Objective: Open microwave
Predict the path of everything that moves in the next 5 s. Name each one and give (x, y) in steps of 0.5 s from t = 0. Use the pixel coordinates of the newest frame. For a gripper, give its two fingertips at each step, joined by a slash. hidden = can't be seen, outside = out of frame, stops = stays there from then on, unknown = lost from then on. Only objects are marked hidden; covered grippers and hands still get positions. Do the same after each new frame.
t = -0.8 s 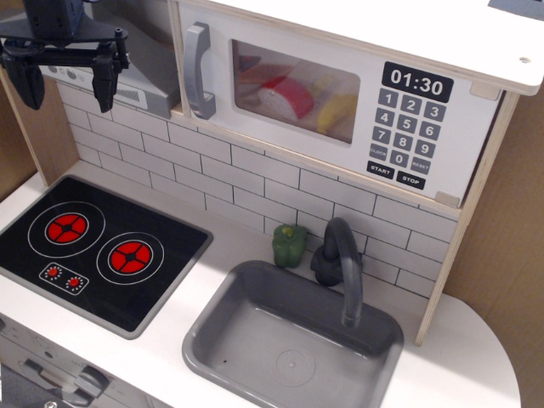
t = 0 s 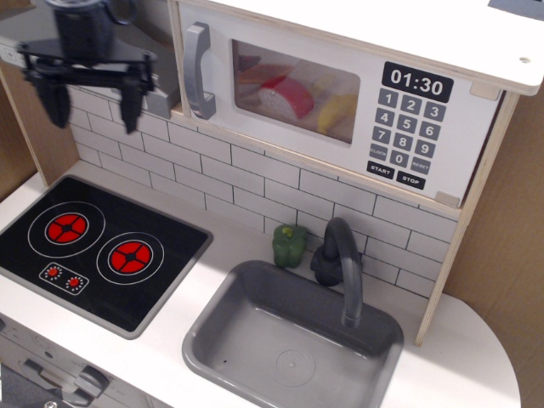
white microwave door: (327, 103) (327, 103) (327, 103) (327, 103) (327, 103) (320, 112) (313, 122) (309, 128) (309, 128) (307, 130) (303, 173)
black robot gripper: (61, 127)/(130, 133) (118, 120)/(184, 131) (142, 87)/(205, 97) (158, 80)/(209, 90) (170, 82)/(200, 88) (160, 106)/(179, 111) (78, 136)/(120, 147) (1, 144)/(54, 158) (29, 101)/(87, 104) (98, 116)/(163, 121) (139, 192)/(204, 208)

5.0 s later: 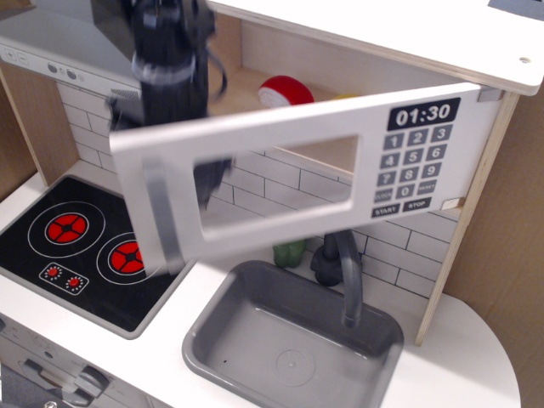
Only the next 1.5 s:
white microwave door: (303, 173) (357, 236) (426, 265) (455, 274)
black robot gripper: (139, 192)/(204, 208) (201, 252)/(278, 278) (269, 282)/(350, 313) (248, 229)/(330, 250)

